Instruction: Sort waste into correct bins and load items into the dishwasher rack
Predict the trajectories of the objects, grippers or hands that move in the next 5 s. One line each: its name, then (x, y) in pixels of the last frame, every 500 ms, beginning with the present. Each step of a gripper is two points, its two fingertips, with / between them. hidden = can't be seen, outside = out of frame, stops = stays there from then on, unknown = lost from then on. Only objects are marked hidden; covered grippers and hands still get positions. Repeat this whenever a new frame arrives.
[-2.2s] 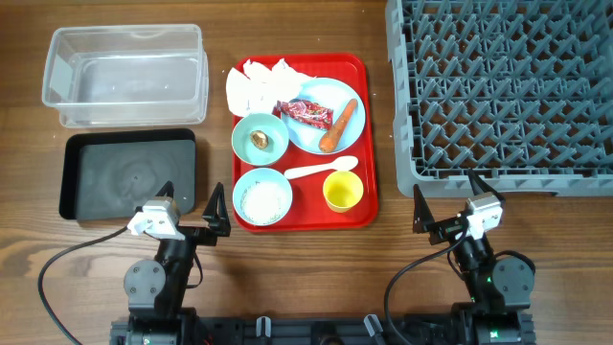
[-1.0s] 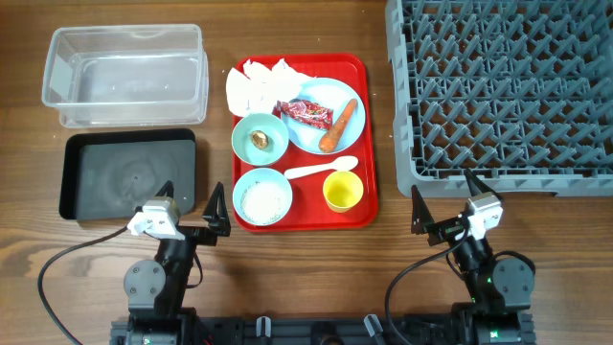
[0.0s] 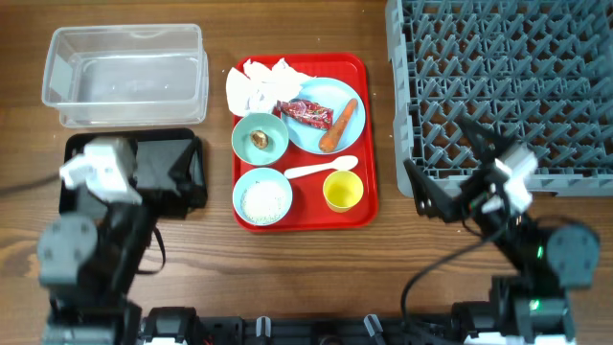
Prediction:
green bowl: (261, 139) (261, 139) (261, 139) (261, 139) (261, 139) (256, 138) (222, 138) (171, 145) (151, 150) (134, 142) (139, 135)
brown food scrap: (259, 140) (259, 140) (259, 140) hidden hidden hidden hidden (165, 156) (156, 164) hidden hidden
robot's left gripper: (138, 134)/(197, 136) (190, 128)/(238, 121) (230, 131)/(270, 120) (266, 146)/(305, 148) (279, 143)/(301, 147) (287, 145)/(287, 145) (261, 104)/(261, 104) (183, 127)/(183, 127) (154, 139)/(154, 139) (121, 127)/(121, 127) (117, 123)/(117, 123)
robot's right gripper: (406, 158)/(455, 117) (379, 127)/(413, 98) (370, 116)/(405, 103) (372, 115)/(406, 104) (373, 115)/(406, 105) (374, 114)/(405, 105) (374, 114)/(405, 105) (374, 114)/(405, 105) (377, 117)/(410, 109) (377, 117)/(411, 109) (378, 121)/(411, 115)

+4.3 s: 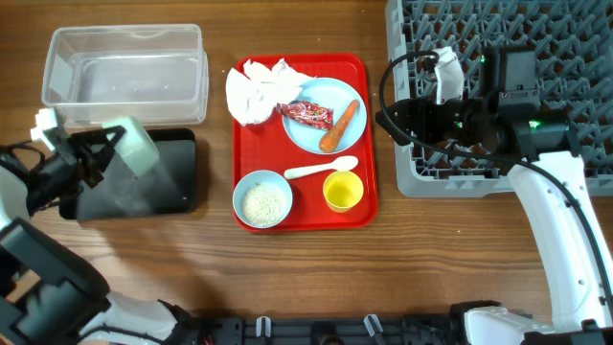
green bowl: (132, 145) (137, 138) (142, 131) (199, 135) (256, 138) (259, 140) stops
robot's left gripper: (123, 129)/(123, 129) (120, 126)/(120, 126) (135, 113)/(135, 113) (249, 114)/(249, 114) (276, 144)/(277, 144) (279, 144)/(293, 149) (274, 91)/(317, 100) (232, 97)/(269, 88) (241, 89)/(275, 80) (248, 87)/(285, 82) (271, 88)/(273, 88)

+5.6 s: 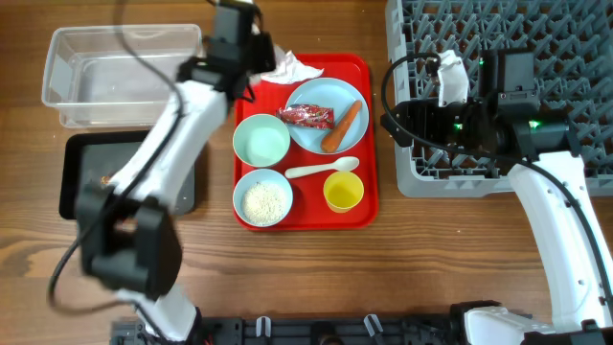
large crumpled white napkin: (257, 59) (194, 40) (172, 77) stops
small crumpled white napkin: (284, 69) (284, 69) (284, 69) (284, 69) (284, 69) (286, 70) (278, 61) (241, 50) (179, 70) stops
robot's left gripper: (257, 43)/(257, 43) (177, 32)/(177, 32) (148, 63)/(190, 44) (164, 9)/outside (244, 56)/(285, 53) (261, 64)/(297, 63) (276, 71)/(276, 71) (202, 14)/(202, 14) (143, 78)/(170, 69) (178, 58)/(226, 47) (288, 78)/(328, 98)

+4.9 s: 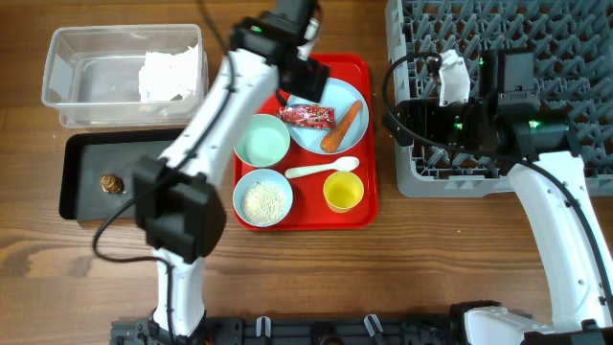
red wrapper: (306, 116) (306, 116) (304, 115) (301, 114) (249, 93) (169, 62) (162, 80) hidden (163, 78) stops
robot's left gripper: (275, 71)/(319, 88) (300, 93)/(334, 115) (305, 106)/(327, 121) (314, 116)/(314, 116) (252, 48)/(252, 48) (145, 58)/(161, 53) (144, 82)/(189, 68) (231, 123)/(281, 116) (273, 168)/(314, 166) (283, 190)/(303, 187) (287, 197)/(287, 197)

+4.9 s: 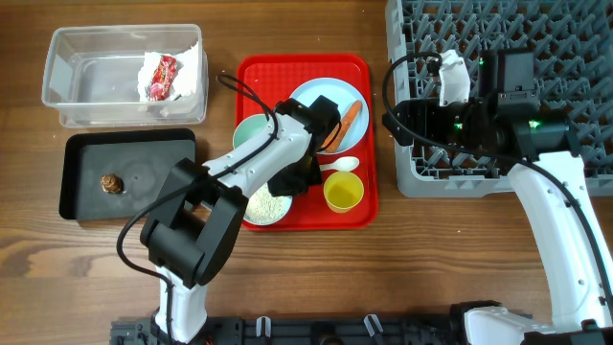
light blue bowl: (262, 197) (230, 172) (174, 159) (144, 155) (145, 150) (149, 140) (151, 136) (150, 137) (159, 135) (216, 153) (260, 179)
white rice: (265, 202) (233, 177) (174, 164) (141, 164) (140, 171) (146, 177) (151, 177) stops
robot's left gripper: (291, 195)/(291, 195) (267, 169)/(267, 169) (201, 140)/(201, 139) (139, 134)/(139, 134) (146, 136)/(146, 136) (147, 134)/(147, 134) (139, 125)/(139, 125) (130, 129)/(130, 129) (161, 123)/(161, 123) (229, 141)/(229, 141) (291, 182)/(291, 182)

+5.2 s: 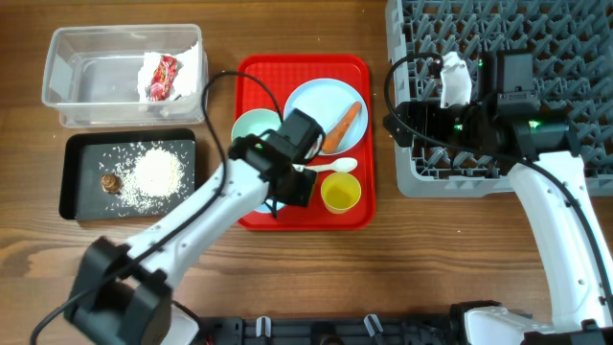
orange carrot: (340, 128) (340, 128) (340, 128) (340, 128) (339, 128) (335, 127) (331, 126) (296, 118) (244, 127) (196, 149) (158, 167)
robot's left gripper: (295, 191)/(295, 191) (272, 185)/(312, 197) (283, 80)/(330, 94) (324, 101)/(361, 122) (327, 117)/(352, 133) (332, 118)/(347, 129) (332, 125)/(337, 129) (315, 95)/(322, 98) (187, 148)/(195, 146) (145, 160)/(152, 156) (145, 167)/(166, 155)
robot's right gripper: (385, 121)/(426, 118) (385, 121)/(426, 118) (427, 103)/(473, 102) (439, 107)/(487, 108) (435, 111)/(481, 113) (434, 113)/(480, 116) (434, 113)/(480, 115) (434, 112)/(481, 113) (435, 109)/(481, 110) (433, 104)/(479, 105) (431, 102)/(476, 103)

